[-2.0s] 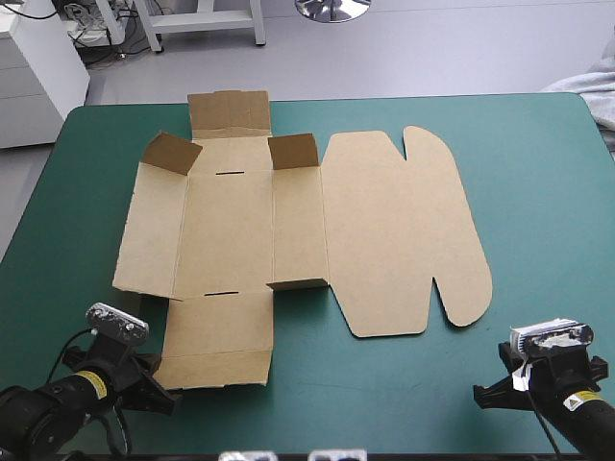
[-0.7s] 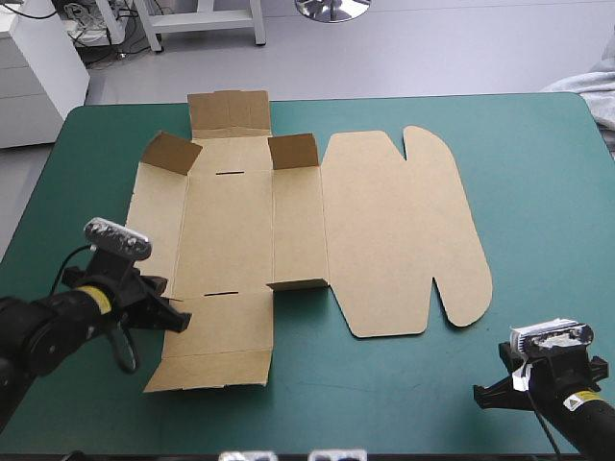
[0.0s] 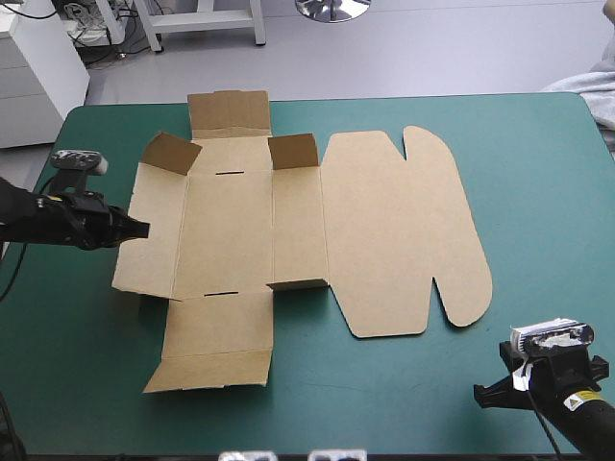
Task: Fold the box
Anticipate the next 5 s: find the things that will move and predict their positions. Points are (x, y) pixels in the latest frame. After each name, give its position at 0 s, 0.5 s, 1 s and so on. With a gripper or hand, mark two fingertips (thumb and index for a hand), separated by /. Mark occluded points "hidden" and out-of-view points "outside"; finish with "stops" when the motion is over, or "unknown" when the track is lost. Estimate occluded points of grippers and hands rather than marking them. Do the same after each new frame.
brown cardboard box: (302, 237) (302, 237) (302, 237) (302, 237) (302, 237) (304, 237) (306, 238) (313, 240) (322, 248) (318, 268) (326, 282)
left gripper: (137, 224)/(137, 229) (115, 227)/(103, 238) (120, 240)/(92, 258) (133, 247)/(108, 263) (145, 252)/(131, 261) (154, 254)/(150, 258) (162, 253)/(157, 257) (175, 239)/(170, 242) (206, 193)/(201, 194) (242, 168)/(238, 164) (263, 177)/(261, 173)

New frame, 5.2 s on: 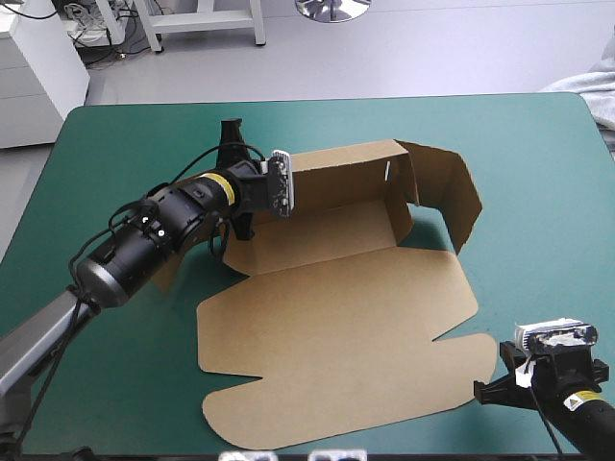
brown cardboard box: (330, 287) (323, 297) (324, 298) (324, 298) (324, 297) (317, 297) (309, 296) (301, 296) stops
right gripper: (502, 349)/(505, 344) (507, 311)/(510, 304) (499, 216)/(501, 209) (465, 152)/(466, 146) (437, 156)/(439, 151) (423, 172)/(424, 167) (414, 190)/(415, 186) (406, 209)/(406, 204) (397, 223)/(397, 218) (388, 237)/(388, 232) (371, 241)/(372, 236)

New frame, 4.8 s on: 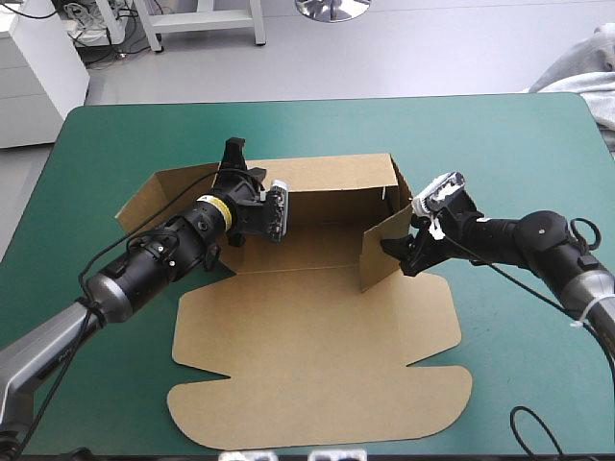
brown cardboard box: (303, 296) (302, 295) (313, 302) (334, 314) (339, 316) (346, 320) (353, 323) (357, 313) (360, 301) (353, 295) (347, 289)
left gripper: (266, 177)/(265, 172) (268, 178)/(267, 173) (276, 194)/(278, 177) (291, 223)/(296, 192) (297, 234)/(298, 224) (237, 221)/(237, 220) (155, 200)/(156, 204) (132, 194)/(133, 199) (117, 190)/(117, 195) (110, 189)/(110, 194) (104, 189)/(104, 193)
right gripper: (381, 247)/(381, 242) (368, 224)/(370, 220) (383, 206)/(388, 203) (383, 205)/(388, 201) (383, 206)/(387, 202) (389, 205)/(394, 201) (398, 204)/(403, 199) (399, 188)/(405, 184) (399, 172)/(406, 169) (394, 174)/(407, 170) (389, 175)/(409, 171)

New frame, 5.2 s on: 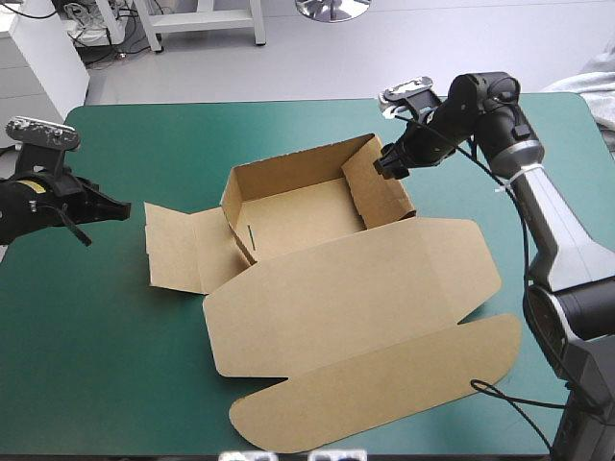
brown cardboard box: (344, 286) (343, 282) (342, 272) (367, 227) (368, 217) (361, 222) (366, 223) (378, 220) (381, 231) (379, 229) (375, 226)
left gripper: (101, 188)/(101, 193) (90, 192)/(90, 197) (90, 196)/(90, 200) (83, 188)/(83, 193) (118, 197)/(118, 202) (170, 196)/(170, 201) (208, 178)/(208, 183) (242, 161)/(242, 166) (259, 148)/(259, 154) (267, 147)/(267, 153) (267, 145)/(267, 152)
right gripper: (386, 176)/(409, 172) (386, 192)/(410, 184) (396, 182)/(407, 178) (450, 144)/(457, 142) (476, 136)/(484, 134) (476, 139)/(484, 137) (476, 139)/(483, 137) (478, 141)/(486, 139) (466, 140)/(474, 139) (458, 138)/(466, 136) (449, 136)/(457, 134)
hand on the left: outside outside outside outside outside outside outside outside outside (593, 12)/(587, 17) (556, 43)/(550, 52)

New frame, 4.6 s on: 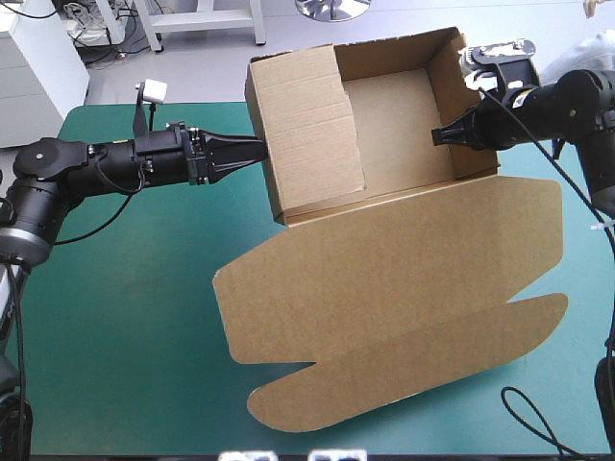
brown cardboard box: (379, 229) (375, 226) (356, 218) (346, 213) (348, 243) (350, 274) (350, 283) (350, 292) stops
left gripper: (267, 147)/(267, 154) (267, 145)/(267, 152) (258, 138)/(257, 145) (264, 128)/(235, 131) (266, 155)/(247, 157) (268, 183)/(259, 183) (268, 198)/(259, 198) (268, 214)/(259, 213) (277, 232)/(237, 223) (279, 207)/(235, 198) (240, 145)/(221, 167)
right gripper: (457, 137)/(465, 135) (448, 135)/(456, 134) (429, 132)/(437, 130) (424, 130)/(432, 128) (420, 159)/(428, 157) (417, 188)/(425, 187) (414, 200)/(422, 199) (411, 211)/(419, 210) (388, 215)/(431, 212) (385, 199)/(437, 193) (392, 183)/(438, 175)
hand on the left: (593, 12)/(587, 17) (552, 46)/(546, 57) (538, 16)/(546, 30) (557, 10)/(551, 21) (577, 36)/(570, 46) (596, 62)/(590, 70) (576, 49)/(569, 63) (557, 35)/(548, 56) (555, 28)/(547, 46) (555, 31)/(546, 51) (562, 42)/(553, 63)
hand on the right: outside outside (536, 3)/(526, 9) (544, 1)/(533, 4) outside outside outside (564, 21)/(554, 29) (560, 12)/(551, 19) (558, 15)/(548, 22) (561, 26)/(550, 35)

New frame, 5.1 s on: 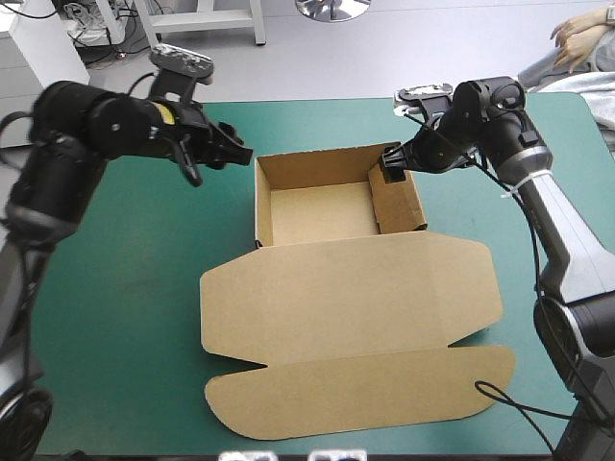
brown cardboard box: (353, 296) (362, 301) (371, 307) (379, 312) (464, 267) (530, 243) (551, 247) stops
left gripper: (231, 131)/(217, 160) (200, 209)/(190, 231) (169, 288)/(164, 302) (138, 367)/(137, 373) (139, 366)/(138, 372) (140, 362)/(139, 368) (141, 360)/(140, 366) (141, 360)/(140, 366) (145, 350)/(144, 356) stops
right gripper: (393, 180)/(438, 172) (398, 189)/(431, 182) (404, 197)/(424, 193) (409, 206)/(416, 204) (520, 182)/(527, 181) (596, 172)/(599, 172) (610, 172)/(613, 179) (607, 158)/(613, 167) (581, 122)/(613, 131) (515, 163)/(540, 170) (468, 196)/(483, 202)
hand on the left: (563, 45)/(554, 65) (561, 38)/(552, 57) (558, 32)/(549, 49) (555, 25)/(547, 41) (563, 44)/(556, 63) (566, 52)/(560, 73) (560, 42)/(551, 62) (556, 28)/(548, 44) (553, 23)/(545, 39) (555, 31)/(546, 49) (556, 37)/(547, 57)
hand on the right: (562, 29)/(551, 38) (562, 22)/(552, 31) (562, 15)/(553, 23) (562, 8)/(553, 15) (565, 26)/(556, 35) (566, 35)/(557, 44) (564, 24)/(554, 33) (563, 10)/(554, 18) (563, 6)/(554, 13) (563, 13)/(553, 21) (562, 18)/(553, 27)

